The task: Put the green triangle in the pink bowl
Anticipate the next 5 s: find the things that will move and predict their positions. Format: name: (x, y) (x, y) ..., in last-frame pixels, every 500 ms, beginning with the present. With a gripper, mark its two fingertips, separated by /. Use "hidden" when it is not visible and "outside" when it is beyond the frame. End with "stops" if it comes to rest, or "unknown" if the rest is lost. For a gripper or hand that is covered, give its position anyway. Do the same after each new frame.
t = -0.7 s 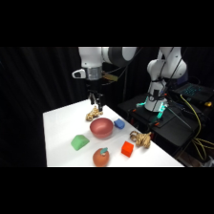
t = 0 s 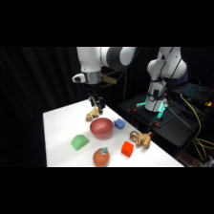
green triangle block: (80, 142) (80, 142) (80, 142) (80, 142) (80, 142) (80, 142) (79, 142) (78, 141) (72, 141) (67, 136) (70, 129)
robot gripper: (93, 106)/(101, 114) (88, 114)/(95, 121) (83, 122)/(89, 128) (79, 129)/(84, 134) (78, 132)/(83, 137) (79, 136)/(85, 141) (79, 139)/(84, 144) (77, 139)/(81, 143) (72, 139)/(76, 143) (67, 134)/(71, 138) (71, 128)/(75, 131)

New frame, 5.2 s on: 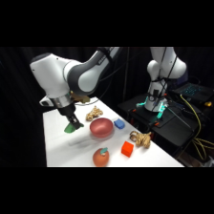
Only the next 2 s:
green triangle block: (73, 127) (89, 122) (102, 117) (108, 113) (110, 111)
robot gripper: (74, 126)/(78, 129) (90, 121)/(94, 124) (104, 116)/(108, 119) (109, 112)/(112, 115) (111, 110)/(115, 113)

